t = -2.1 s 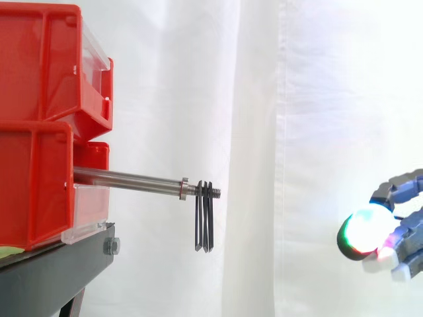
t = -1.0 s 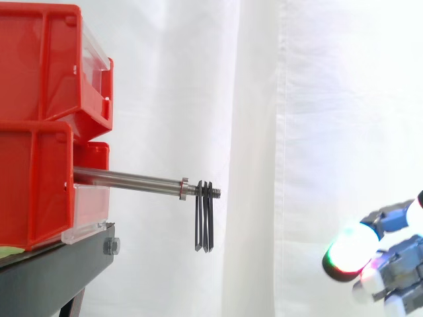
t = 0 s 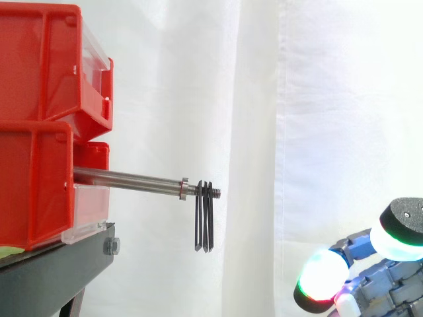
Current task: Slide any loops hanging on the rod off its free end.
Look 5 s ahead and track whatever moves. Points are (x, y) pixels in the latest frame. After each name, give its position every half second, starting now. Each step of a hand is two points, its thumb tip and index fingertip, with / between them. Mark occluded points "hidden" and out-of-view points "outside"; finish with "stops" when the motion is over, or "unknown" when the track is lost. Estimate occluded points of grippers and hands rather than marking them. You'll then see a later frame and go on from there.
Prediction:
robot hand with glowing fingertips: (382, 243)/(319, 284) (366, 223)/(307, 269) (341, 181)/(277, 212) (343, 250)/(280, 248) (325, 292)/(264, 256) (280, 304)/(225, 266) (239, 260)/(188, 256) (232, 227)/(178, 238) (233, 223)/(177, 242) (236, 223)/(178, 251) (238, 232)/(179, 262)

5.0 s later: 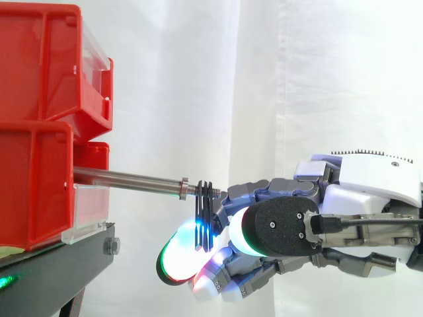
black square rubber loop: (199, 216) (199, 216) (199, 216) (199, 216) (199, 216) (199, 216) (199, 216) (199, 215) (200, 215) (200, 213) (206, 208)
black square rubber loop: (206, 217) (206, 217) (206, 217) (206, 217) (206, 217) (206, 217) (206, 217) (206, 217) (206, 217) (206, 216) (214, 211)
black square rubber loop: (211, 217) (211, 217) (211, 217) (211, 217) (211, 217) (211, 217) (211, 217) (211, 217) (210, 217) (210, 217) (223, 213)
robot hand with glowing fingertips: (238, 232)/(179, 262) (222, 241)/(167, 270) (214, 227)/(164, 257) (211, 227)/(163, 259) (208, 223)/(163, 255) (200, 215)/(162, 247) (211, 234)/(168, 266) (218, 232)/(170, 265) (213, 232)/(171, 264) (208, 234)/(181, 262) (213, 230)/(191, 253)

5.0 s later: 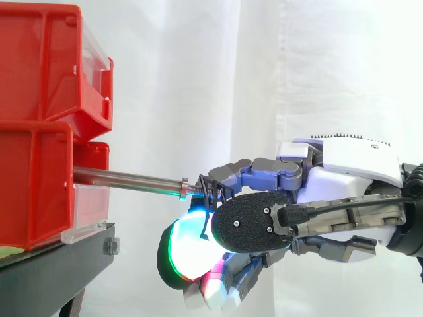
black square rubber loop: (206, 208) (212, 217) (235, 248) (264, 248) (321, 242) (339, 236) (337, 212) (344, 202) (351, 192) (359, 195) (362, 197)
black square rubber loop: (214, 211) (219, 219) (244, 249) (272, 249) (328, 239) (338, 231) (329, 211) (336, 200) (344, 190) (359, 190) (367, 192)
black square rubber loop: (223, 213) (228, 220) (253, 248) (282, 247) (335, 238) (348, 230) (342, 209) (349, 198) (355, 187) (368, 187) (375, 189)
steel rod with threaded end: (144, 183) (144, 183) (150, 196) stops
robot hand with glowing fingertips: (213, 230)/(191, 253) (222, 242)/(201, 263) (252, 271)/(232, 290) (283, 267)/(262, 288) (343, 260)/(318, 281) (369, 225)/(353, 258) (365, 201)/(355, 236) (367, 190)/(357, 223) (370, 180)/(360, 210) (382, 182)/(361, 205) (387, 185)/(361, 203)

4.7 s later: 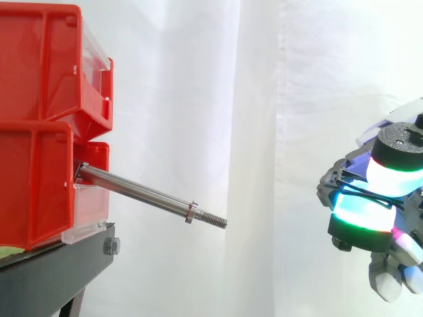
black square rubber loop: (363, 196) (361, 198) (359, 199) (357, 201) (356, 204) (360, 208) (363, 206) (365, 204) (366, 200) (371, 195) (376, 194)
black square rubber loop: (365, 190) (368, 193) (372, 195) (374, 197) (375, 200) (376, 202) (377, 203) (380, 202) (380, 198) (381, 195) (387, 202)
black square rubber loop: (373, 188) (377, 190) (380, 192) (382, 194) (381, 196) (382, 198) (383, 198) (385, 199) (385, 194) (384, 189) (385, 190)
robot hand with glowing fingertips: (387, 184)/(362, 203) (387, 186)/(361, 203) (387, 188)/(360, 204) (385, 190)/(359, 204) (381, 188)/(361, 207) (375, 179)/(365, 210) (376, 177)/(369, 211) (379, 182)/(372, 211) (375, 176)/(372, 206) (374, 168)/(371, 199) (385, 173)/(369, 197)

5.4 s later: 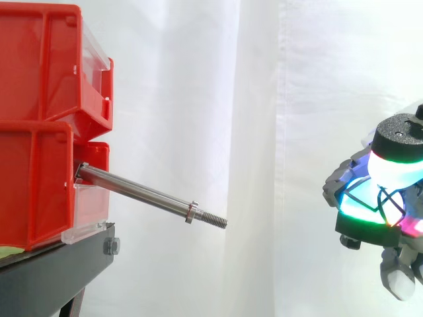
black square rubber loop: (368, 193) (368, 191) (368, 189) (369, 187) (370, 187) (371, 187) (369, 191) (366, 193) (368, 187) (370, 181) (370, 176)
black square rubber loop: (392, 207) (392, 209) (393, 210) (393, 211) (393, 211) (393, 212) (390, 214) (390, 215) (393, 215) (395, 215) hidden
black square rubber loop: (391, 187) (392, 186) (392, 185) (393, 184) (394, 185) (394, 186) (392, 186) (389, 177) (385, 168) (383, 162) (382, 160)
robot hand with glowing fingertips: (389, 178)/(369, 197) (388, 175)/(368, 195) (387, 172)/(367, 193) (385, 169)/(366, 191) (383, 167)/(365, 190) (380, 165)/(364, 189) (392, 174)/(362, 190) (383, 170)/(361, 191) (380, 162)/(360, 186) (381, 156)/(360, 181) (380, 154)/(360, 179)

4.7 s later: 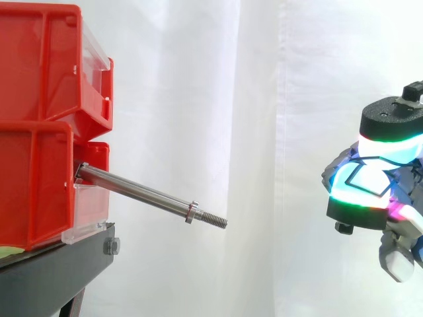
black square rubber loop: (371, 180) (370, 174) (369, 169) (370, 169) (374, 166) (374, 170) (373, 169) (371, 168) (370, 168) stops
black square rubber loop: (383, 163) (381, 157) (380, 155) (381, 161) (381, 149) (383, 161) (383, 162) (383, 163) (382, 163) (380, 164) (378, 164)
robot hand with glowing fingertips: (382, 157)/(360, 180) (379, 152)/(360, 178) (378, 149)/(361, 177) (382, 150)/(364, 174) (378, 141)/(366, 171) (385, 144)/(366, 172) (383, 143)/(365, 172) (381, 142)/(364, 172) (377, 139)/(363, 173) (373, 135)/(363, 174) (369, 131)/(362, 175)

